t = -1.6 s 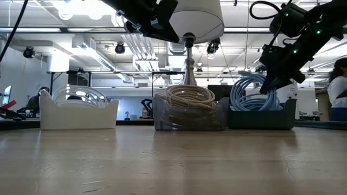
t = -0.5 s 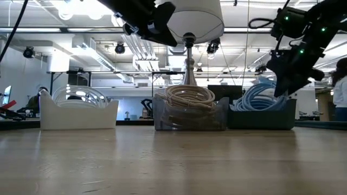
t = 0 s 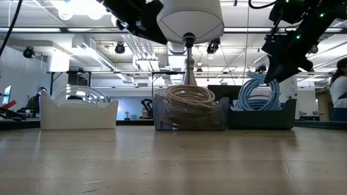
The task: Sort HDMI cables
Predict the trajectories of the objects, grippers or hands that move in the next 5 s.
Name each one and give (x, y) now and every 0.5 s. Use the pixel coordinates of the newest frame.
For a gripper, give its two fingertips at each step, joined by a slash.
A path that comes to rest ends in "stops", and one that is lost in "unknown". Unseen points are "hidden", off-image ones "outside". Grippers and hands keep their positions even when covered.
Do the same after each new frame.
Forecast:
robot's left gripper: (164, 43)/(166, 43) (136, 39)/(138, 39) (117, 41)/(119, 41) (98, 41)/(99, 41) (101, 25)/(99, 23) (87, 23)/(85, 20) (80, 20)/(78, 19) (83, 31)/(81, 30) (83, 31)/(81, 29) (84, 37)/(82, 36) (84, 41)/(82, 40)
robot's right gripper: (265, 84)/(272, 85) (286, 96)/(293, 95) (285, 92)/(293, 94) (268, 61)/(272, 66) (270, 24)/(261, 35) (287, 16)/(273, 28) (304, 16)/(287, 28) (301, 28)/(285, 39) (297, 31)/(282, 41) stops

